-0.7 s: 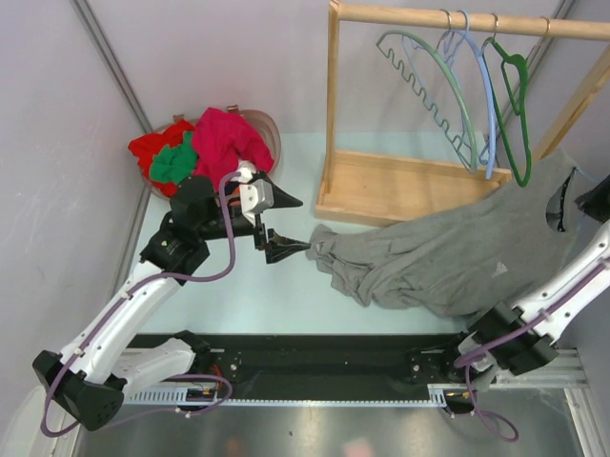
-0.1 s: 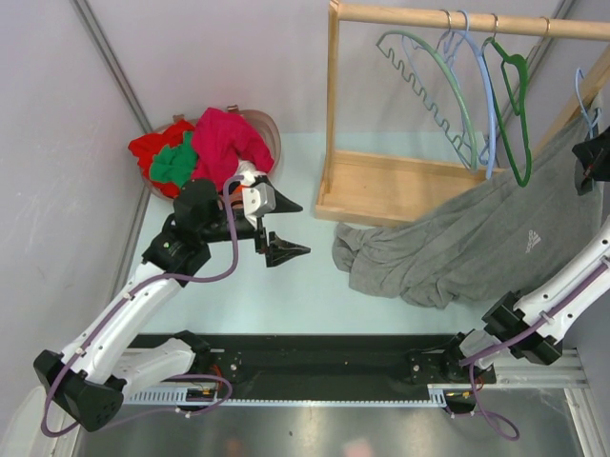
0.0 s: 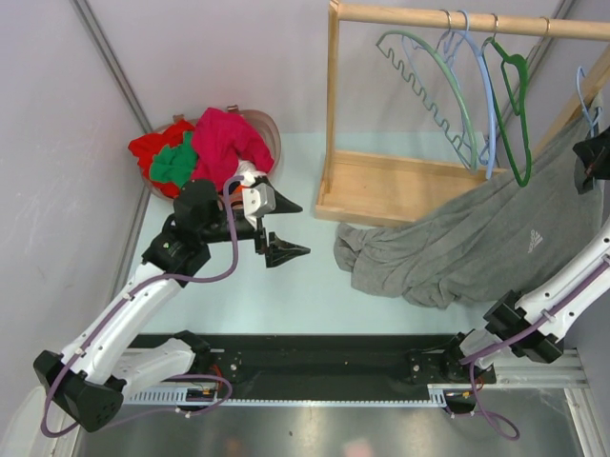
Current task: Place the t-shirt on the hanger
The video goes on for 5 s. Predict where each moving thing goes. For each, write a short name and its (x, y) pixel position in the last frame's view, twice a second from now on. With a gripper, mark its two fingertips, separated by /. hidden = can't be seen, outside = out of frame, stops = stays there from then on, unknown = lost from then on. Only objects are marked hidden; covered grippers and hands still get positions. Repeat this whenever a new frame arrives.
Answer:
grey t-shirt: (487, 232) (480, 234) (473, 236) (479, 212) (481, 189) (484, 194) (488, 197) (493, 193) (496, 190) stops
thin blue wire hanger: (586, 150) (565, 161) (543, 172) (559, 126) (564, 79) (564, 86) (565, 92) (568, 93) stops
dark green plastic hanger: (509, 107) (508, 101) (506, 96) (504, 95) (501, 98) (508, 102) (513, 105) (515, 106) (511, 105) stops
pale green notched hanger: (436, 93) (434, 93) (432, 93) (430, 93) (426, 93) (421, 94) (418, 95) (420, 95) (422, 95) (425, 95) (428, 95)
robot's left gripper: (303, 210)/(310, 249) (298, 220)/(305, 259) (298, 222)/(305, 260) (300, 222)/(307, 259) (299, 222)/(307, 259) (298, 224)/(306, 261) (296, 231)/(304, 267) stops
robot's right gripper: (579, 145)/(579, 145) (554, 181)/(554, 181) (532, 176)/(532, 176) (586, 110)/(586, 111) (567, 74)/(567, 74) (556, 95)/(558, 97) (565, 165)/(605, 175) (462, 266)/(487, 233) (426, 304)/(425, 270) (420, 267)/(415, 236) (419, 250)/(419, 250)

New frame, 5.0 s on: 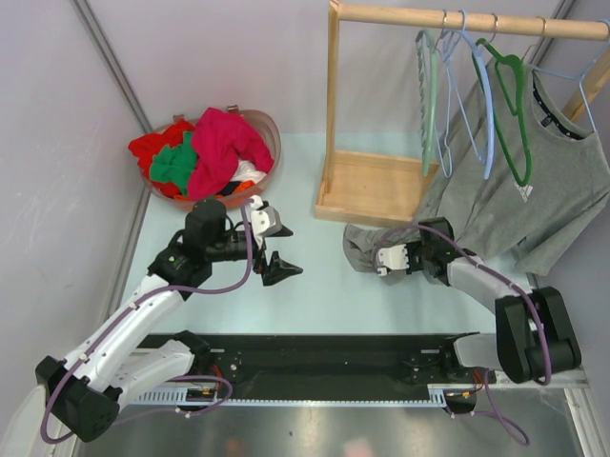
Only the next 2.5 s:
grey t-shirt: (498, 189) (517, 174) (532, 164) (536, 162) (529, 167) (526, 169)
robot's left gripper: (293, 234)/(303, 269) (296, 232)/(305, 266) (295, 232)/(305, 265) (294, 231)/(304, 264) (283, 228)/(297, 257) (239, 227)/(262, 239)
robot's right gripper: (420, 248)/(420, 248) (444, 178)/(444, 178) (491, 168)/(491, 168) (491, 191)/(493, 173) (440, 228)/(440, 195) (399, 268)/(413, 234)

